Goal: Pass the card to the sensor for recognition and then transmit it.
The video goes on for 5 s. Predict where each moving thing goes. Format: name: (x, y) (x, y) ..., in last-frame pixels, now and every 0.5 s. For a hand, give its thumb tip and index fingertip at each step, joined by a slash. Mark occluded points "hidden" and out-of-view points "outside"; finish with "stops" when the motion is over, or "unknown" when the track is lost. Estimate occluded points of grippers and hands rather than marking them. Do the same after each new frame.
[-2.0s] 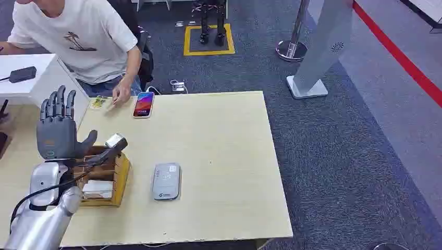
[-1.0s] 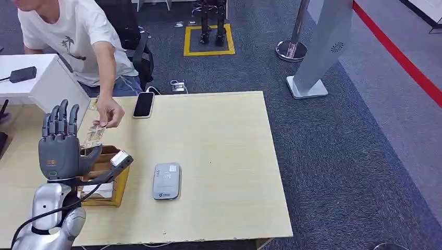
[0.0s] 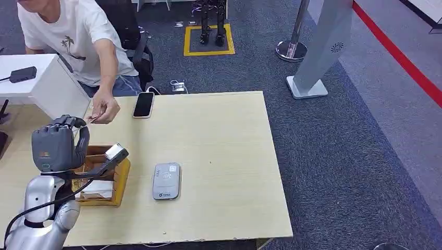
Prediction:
yellow printed card: (84, 126) (81, 126) (95, 117) (146, 117) (175, 136) (184, 159) (177, 176) (167, 182) (154, 182) (117, 140) (84, 119)
left hand (robot): (84, 128)/(84, 123) (86, 125)/(85, 121) (101, 116)/(100, 111) (147, 118)/(147, 112) (176, 137)/(177, 131) (186, 161)/(187, 155) (180, 177)/(181, 171) (171, 182)/(172, 177) (160, 182)/(160, 177) (121, 142)/(121, 137) (84, 124)/(83, 119)
hand (human) on the right: (94, 117)/(95, 121) (103, 99)/(104, 104) (101, 104)/(100, 109) (96, 104)/(92, 110) (91, 104)/(90, 113) (91, 104)/(93, 113) (91, 104)/(94, 114) (91, 104)/(95, 114) (92, 104)/(95, 114) (94, 101)/(96, 110) (79, 102)/(91, 115)

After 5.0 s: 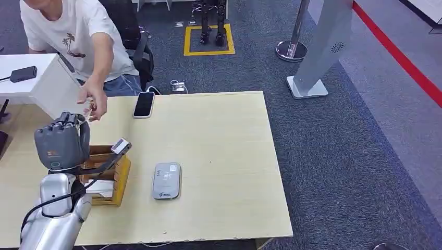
yellow printed card: (84, 119) (88, 110) (92, 101) (97, 98) (104, 104) stops
left hand (robot): (84, 124)/(83, 119) (78, 125)/(60, 108) (73, 126)/(36, 98) (75, 131)/(34, 93) (89, 140)/(63, 97) (92, 146)/(78, 99) (74, 146)/(61, 94) (66, 156)/(57, 108) (85, 182)/(79, 139) (92, 182)/(84, 139) (96, 181)/(88, 138)
hand (human) on the right: (79, 102)/(91, 115) (87, 96)/(95, 106) (94, 89)/(99, 96) (99, 88)/(102, 93) (103, 95)/(105, 100) (103, 100)/(105, 107) (103, 103)/(108, 113) stops

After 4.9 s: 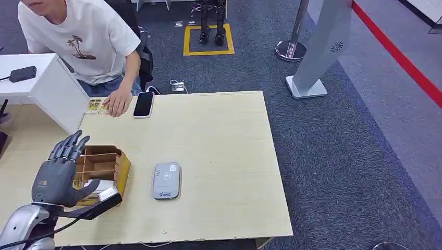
left hand (robot): (97, 181)/(88, 137) (93, 182)/(87, 138) (75, 187)/(75, 141) (77, 194)/(77, 148) (55, 220)/(55, 167) (42, 213)/(43, 162) (49, 212)/(52, 161) (48, 210)/(56, 159) (27, 209)/(41, 156) (40, 206)/(45, 154) (75, 205)/(71, 157)

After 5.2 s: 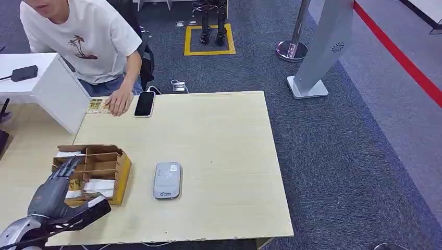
left hand (robot): (88, 205)/(81, 159) (75, 204)/(74, 177) (65, 196)/(67, 187) (64, 198)/(62, 170) (65, 196)/(58, 151) (64, 191)/(57, 146) (63, 190)/(57, 143) (61, 189)/(57, 141) (91, 152)/(88, 116) (82, 164)/(77, 129) (93, 168)/(75, 130)

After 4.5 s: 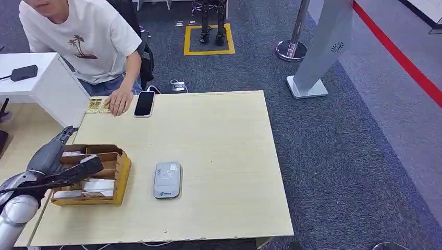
left hand (robot): (82, 164)/(77, 129) (93, 168)/(75, 130) (104, 172)/(73, 130) (113, 180)/(76, 146) (121, 197)/(77, 171) (109, 218)/(75, 187) (82, 209)/(63, 169) (67, 188)/(54, 146) (61, 174)/(49, 131) (58, 165)/(47, 120) (66, 172)/(55, 128)
hand (human) on the right: (105, 103)/(111, 112) (105, 103)/(111, 112) (106, 103)/(111, 112) (106, 103)/(111, 112) (106, 103)/(111, 112) (106, 103)/(112, 112) (107, 103)/(112, 112) (106, 103)/(110, 111) (105, 102)/(106, 110) (104, 102)/(103, 109) (104, 102)/(102, 111)

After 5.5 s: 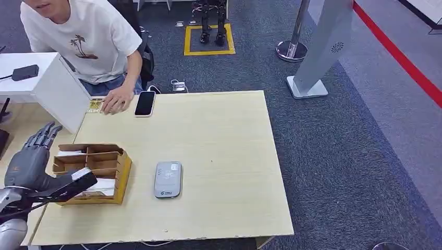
left hand (robot): (75, 171)/(61, 127) (68, 174)/(60, 128) (61, 176)/(58, 127) outside outside outside (20, 176)/(38, 132) (17, 170)/(39, 130) (19, 171)/(47, 133) (40, 195)/(58, 151) (61, 238)/(75, 189)

